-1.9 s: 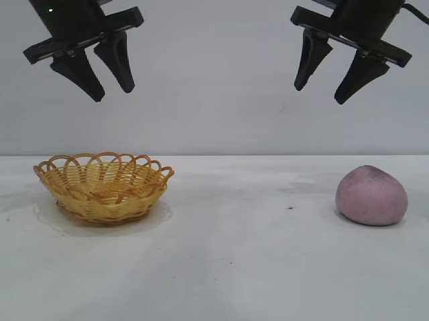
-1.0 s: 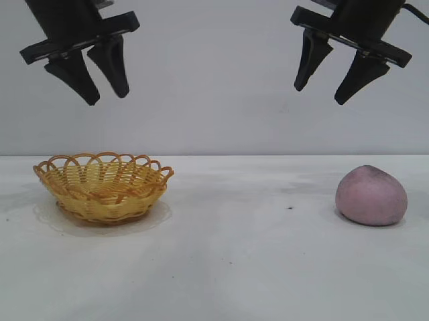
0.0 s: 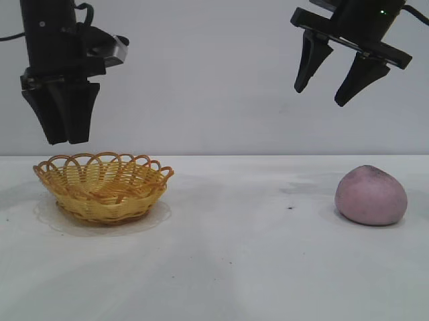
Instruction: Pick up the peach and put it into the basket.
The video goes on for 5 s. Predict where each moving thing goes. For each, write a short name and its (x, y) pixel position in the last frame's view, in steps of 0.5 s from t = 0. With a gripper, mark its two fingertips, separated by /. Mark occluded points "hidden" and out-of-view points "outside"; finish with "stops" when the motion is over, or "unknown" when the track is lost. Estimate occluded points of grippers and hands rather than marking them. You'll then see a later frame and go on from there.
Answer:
yellow woven basket: (103, 189) (103, 189) (103, 189) (145, 148) (193, 142) (224, 169) (225, 185) (225, 190) stops
left gripper: (58, 142)/(79, 142) (64, 165)/(84, 166) (68, 178)/(76, 181) (91, 141)/(99, 139) (123, 143)/(132, 136) (150, 180)/(160, 170) (154, 196)/(162, 185) (139, 209)/(170, 184) (104, 183)/(162, 160) (63, 135)/(116, 134) (28, 124)/(43, 126)

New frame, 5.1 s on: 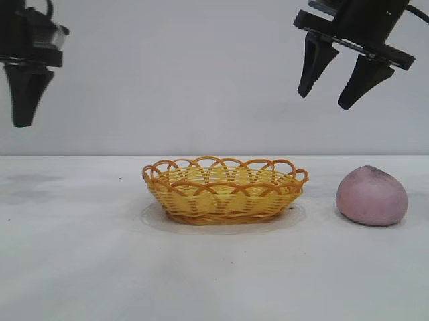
pink peach: (371, 197) (371, 197) (371, 197) (371, 197) (371, 197) (371, 197) (371, 197) (371, 197) (371, 197) (371, 199) (341, 186)
right gripper: (302, 96)/(344, 109) (302, 96)/(344, 109) (303, 97)/(344, 109) (303, 97)/(344, 110) (307, 93)/(349, 105) (316, 80)/(356, 92) (332, 83)/(365, 92) (345, 104)/(375, 108) (356, 143)/(382, 142) (360, 173)/(378, 170) (333, 170)/(347, 166)

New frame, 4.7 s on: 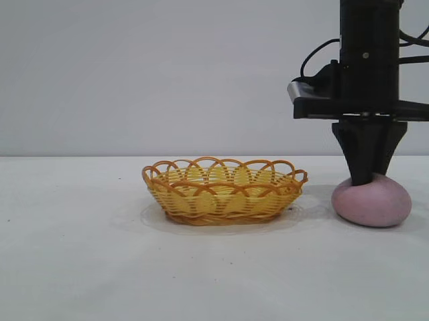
pink peach: (371, 200) (323, 178) (275, 156) (236, 147) (234, 174) (233, 181) stops
right gripper: (362, 184)/(377, 181) (316, 161)/(330, 158) (271, 139)/(284, 136) (232, 130)/(245, 127) (227, 137)/(255, 138) (293, 104)/(330, 106) outside outside outside outside outside

